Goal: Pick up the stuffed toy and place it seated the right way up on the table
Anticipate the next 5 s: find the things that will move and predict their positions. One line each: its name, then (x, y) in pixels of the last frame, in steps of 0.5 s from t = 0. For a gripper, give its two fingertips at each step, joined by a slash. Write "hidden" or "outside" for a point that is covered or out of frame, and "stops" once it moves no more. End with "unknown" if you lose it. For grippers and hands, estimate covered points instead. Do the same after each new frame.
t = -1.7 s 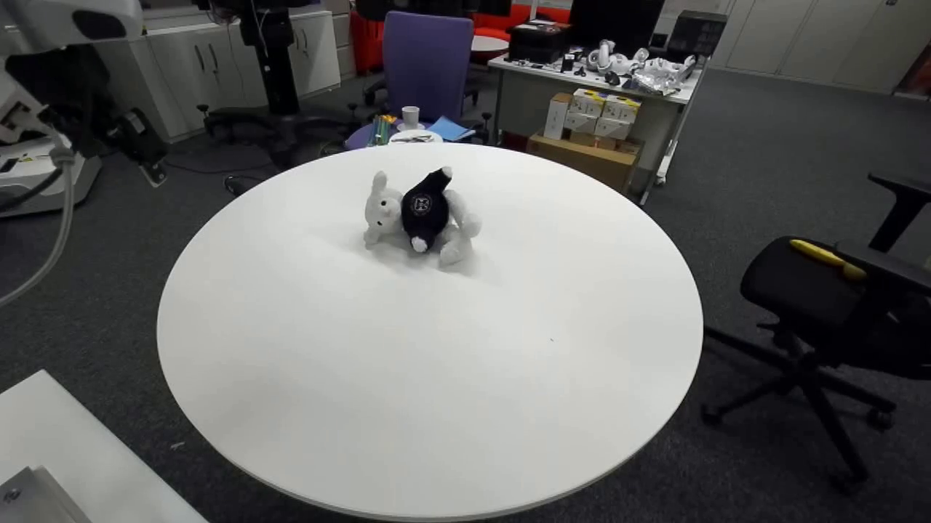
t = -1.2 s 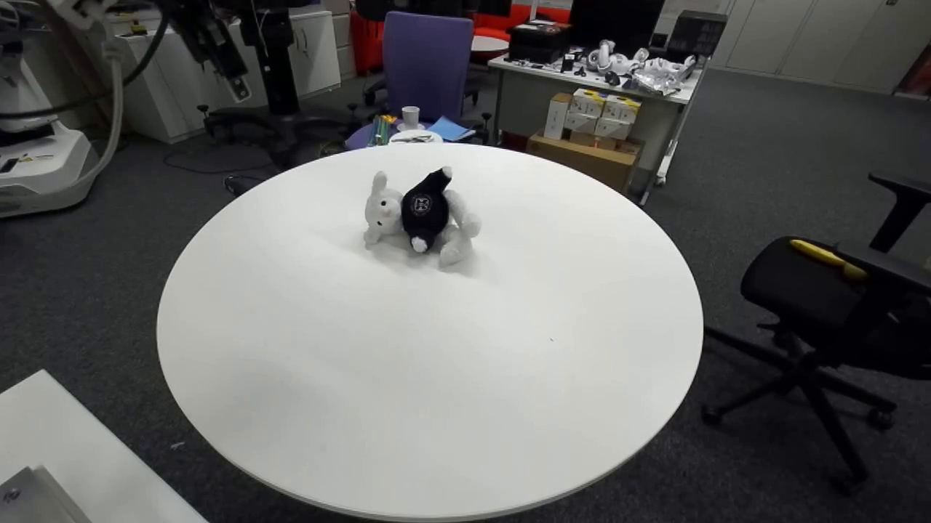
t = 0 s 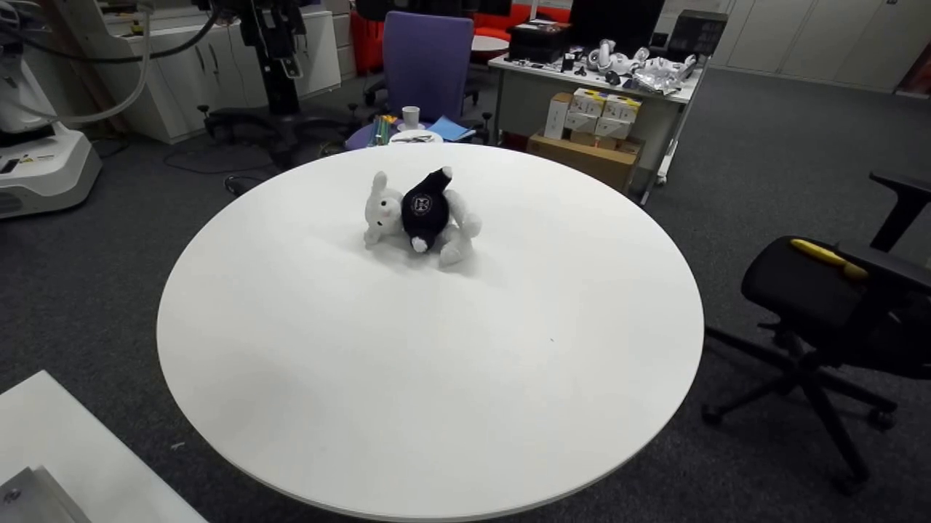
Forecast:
gripper: (300, 75)/(302, 35) (333, 61)/(354, 25) (380, 103)/(408, 74) (390, 140)/(418, 115) (383, 147)/(410, 124) (371, 159)/(395, 136) (363, 192)/(384, 171) (367, 197)/(387, 177) (370, 210)/(388, 189) stops

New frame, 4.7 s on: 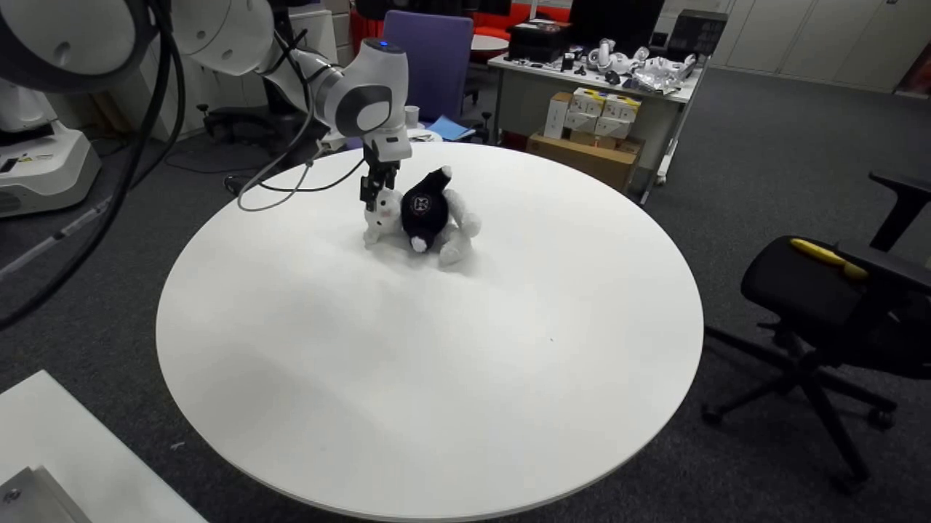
white plush lamb in dark shirt: (420, 218) (420, 218) (420, 218) (419, 218) (419, 218) (400, 210) (373, 199) (347, 188) (340, 203) (343, 226) (342, 255)
gripper: (373, 211)/(390, 189) (373, 217)/(390, 196) (375, 219)/(387, 203) (381, 213)/(385, 206) (382, 210)/(384, 207) (385, 188)/(387, 185) (370, 162)/(372, 158) (353, 144)/(355, 139) (330, 145)/(333, 140) (336, 174)/(340, 168) (338, 207)/(342, 201)

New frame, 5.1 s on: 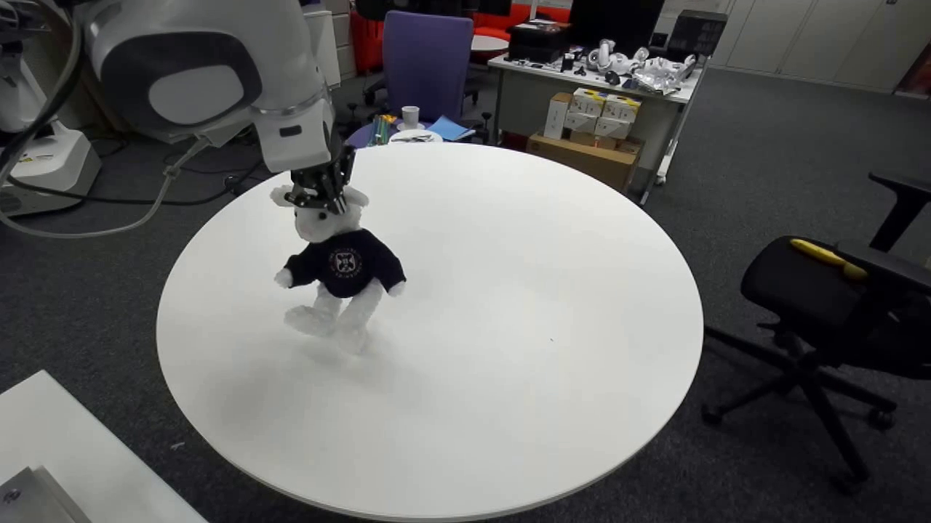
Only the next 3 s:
white plush lamb in dark shirt: (339, 263) (354, 281) stops
gripper: (338, 214)/(343, 208) (344, 226)/(349, 221) (353, 244)/(358, 239) (363, 242)/(373, 233) (342, 219)/(366, 194) (282, 183)/(317, 150) (212, 180)/(263, 152)

